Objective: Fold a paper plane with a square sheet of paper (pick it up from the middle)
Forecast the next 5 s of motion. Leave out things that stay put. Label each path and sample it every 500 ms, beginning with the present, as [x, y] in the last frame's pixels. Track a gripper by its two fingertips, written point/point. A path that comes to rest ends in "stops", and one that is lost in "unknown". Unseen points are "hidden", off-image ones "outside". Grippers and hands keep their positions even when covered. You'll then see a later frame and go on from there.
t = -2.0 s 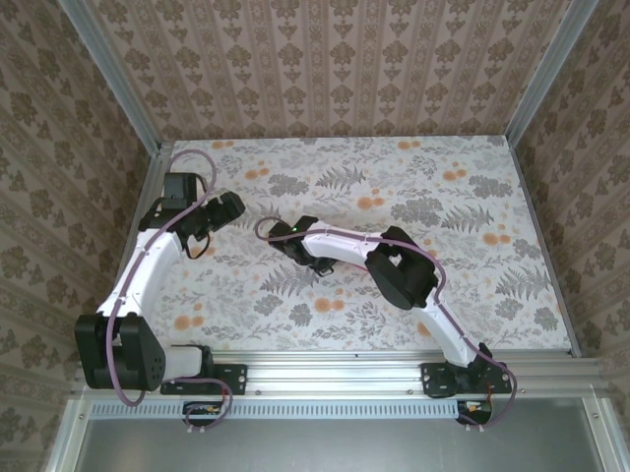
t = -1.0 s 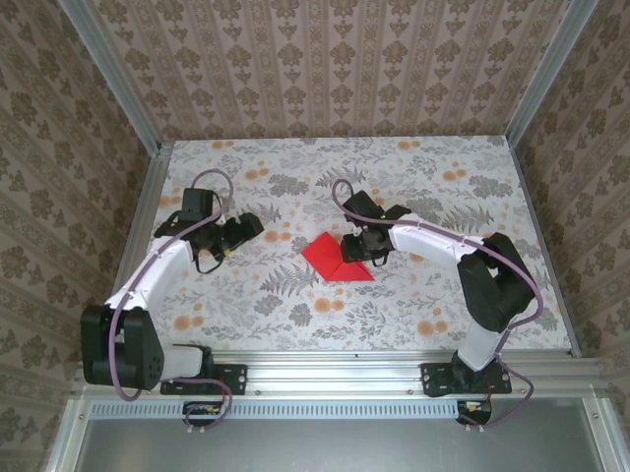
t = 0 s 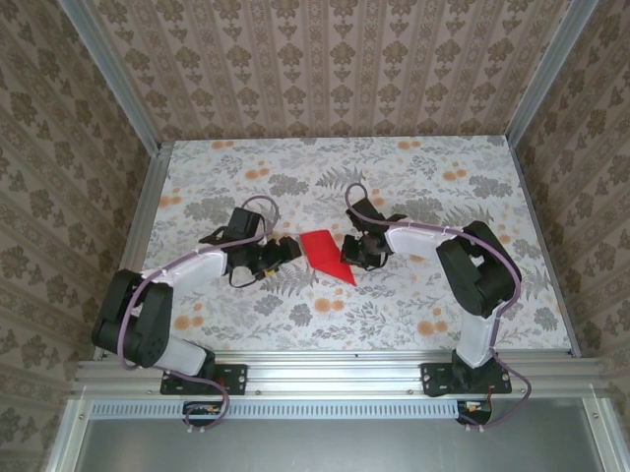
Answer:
robot's left gripper: [278, 268]/[298, 255] [304, 271]/[318, 262] [315, 262]/[321, 258] [318, 261]/[318, 261] [319, 261]/[319, 261] [318, 257]/[327, 257] [313, 263]/[319, 262] [312, 263]/[313, 263] [314, 264]/[314, 264] [317, 266]/[318, 266] [323, 265]/[323, 265]
robot's right gripper: [344, 262]/[348, 263] [337, 263]/[341, 265] [335, 262]/[339, 264] [338, 255]/[345, 258] [332, 259]/[335, 261] [330, 261]/[334, 263] [327, 260]/[330, 263] [327, 258]/[331, 262] [327, 250]/[329, 252] [333, 251]/[337, 255] [339, 236]/[347, 249]

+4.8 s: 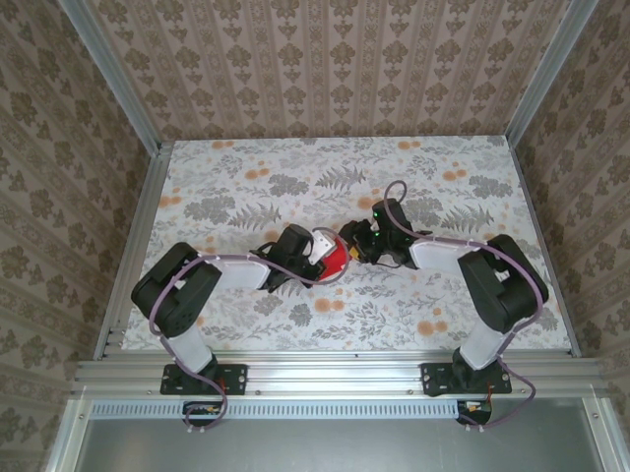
robot's left gripper: [322, 265]/[322, 265] [323, 265]/[323, 265] [324, 265]/[324, 265] [312, 256]/[323, 261] [316, 262]/[322, 265] [316, 267]/[320, 269] [317, 269]/[321, 272] [318, 267]/[321, 269] [322, 265]/[325, 266] stops
robot's right gripper: [338, 238]/[346, 249] [333, 239]/[341, 252] [334, 248]/[336, 252] [340, 251]/[341, 251] [340, 250]/[340, 250] stops

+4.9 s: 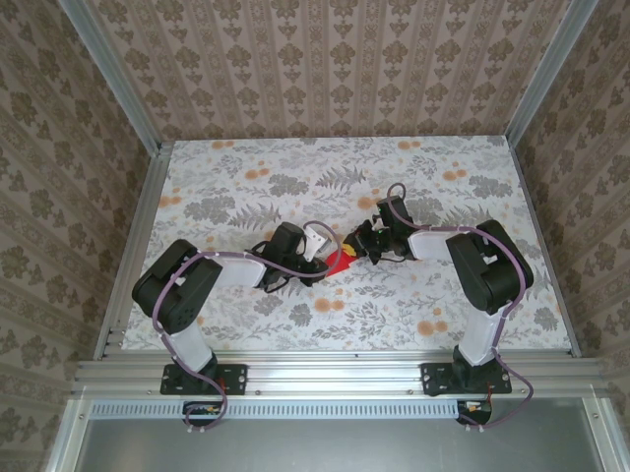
red folded paper: [339, 261] [340, 261] [343, 261] [344, 260] [345, 260] [346, 260] [345, 262] [350, 261] stops
robot's left gripper: [324, 267]/[326, 269] [326, 269]/[326, 269] [329, 270]/[329, 270] [329, 270]/[329, 270] [328, 268]/[329, 268] [328, 268]/[329, 269] [316, 261]/[330, 275] [322, 257]/[333, 260] [332, 265]/[338, 265] [339, 269]/[342, 269] [340, 271]/[343, 271]
robot's right gripper: [342, 247]/[343, 247] [344, 247]/[345, 248] [346, 242]/[352, 252] [340, 247]/[349, 258] [344, 252]/[351, 258] [349, 257]/[350, 258] [354, 256]/[355, 256] [351, 262]/[351, 262] stops

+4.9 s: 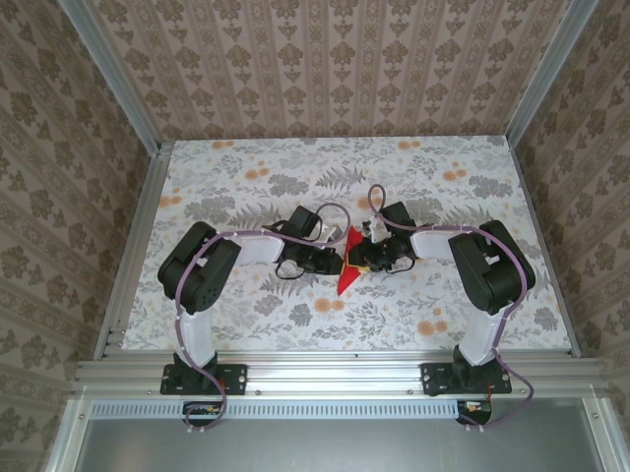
robot's left gripper: [340, 271]/[342, 272] [338, 269]/[344, 268] [338, 272]/[341, 272] [339, 273]/[342, 273] [340, 267]/[345, 266] [342, 268]/[346, 268] [344, 271]/[346, 271] [343, 273]/[348, 273] [344, 279]/[348, 279] [346, 283]/[349, 283] [346, 286]/[349, 286]

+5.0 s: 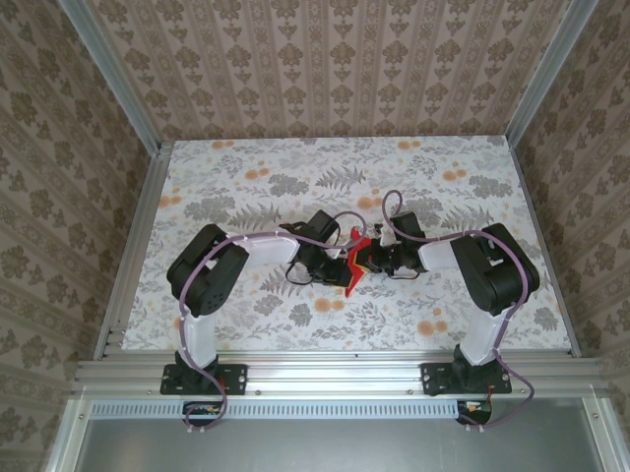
robot's left gripper: [346, 286]/[349, 286] [347, 285]/[349, 285] [344, 290]/[346, 290] [344, 285]/[347, 286] [345, 291]/[346, 291] [344, 292]/[345, 292] [342, 294]/[343, 295] [348, 275]/[348, 275] stops

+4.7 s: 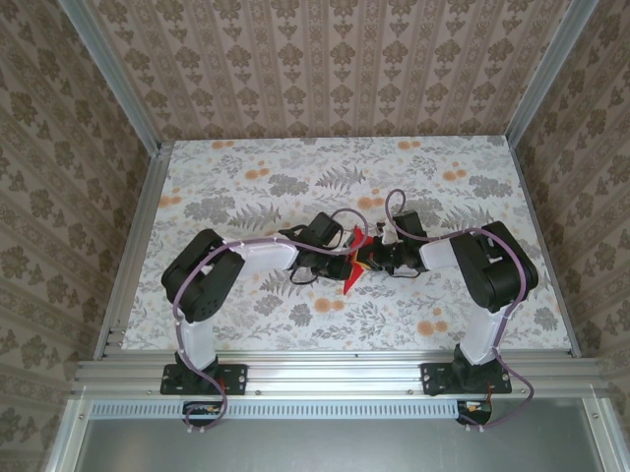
robot's left gripper: [348, 274]/[348, 274] [349, 275]/[349, 275] [351, 275]/[351, 275] [353, 277]/[353, 277] [352, 277]/[353, 277] [352, 277]/[353, 277] [351, 268]/[355, 269] [357, 262]/[358, 262] [350, 278]/[350, 278] [344, 283]/[344, 283] [338, 290]/[338, 290]
robot's right gripper: [356, 260]/[356, 260] [355, 260]/[356, 260] [379, 244]/[382, 247] [371, 257]/[371, 257] [368, 258]/[368, 259] [359, 260]/[359, 260] [359, 259]/[359, 259] stops

